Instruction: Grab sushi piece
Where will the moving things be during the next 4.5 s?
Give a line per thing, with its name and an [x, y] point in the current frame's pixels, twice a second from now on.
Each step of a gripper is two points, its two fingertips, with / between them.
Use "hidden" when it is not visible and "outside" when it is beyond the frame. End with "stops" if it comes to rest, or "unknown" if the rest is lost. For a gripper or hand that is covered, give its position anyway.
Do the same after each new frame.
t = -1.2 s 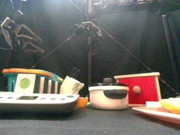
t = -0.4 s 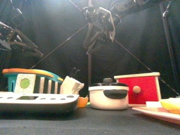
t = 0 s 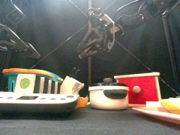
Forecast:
left gripper: [28, 49]/[39, 57] [21, 57]/[35, 65] [40, 62]/[48, 67] [48, 80]/[56, 81] [48, 81]/[56, 83] [48, 82]/[55, 83] [48, 83]/[55, 84] [49, 83]/[55, 84] [50, 84]/[56, 84] [51, 83]/[55, 84]
right gripper: [78, 50]/[80, 57] [66, 66]/[69, 71] [76, 70]/[80, 75] [82, 72]/[84, 77] [82, 73]/[84, 77] [81, 73]/[84, 78] [79, 73]/[83, 77] [78, 72]/[82, 77] [78, 73]/[82, 78] [78, 74]/[82, 79]

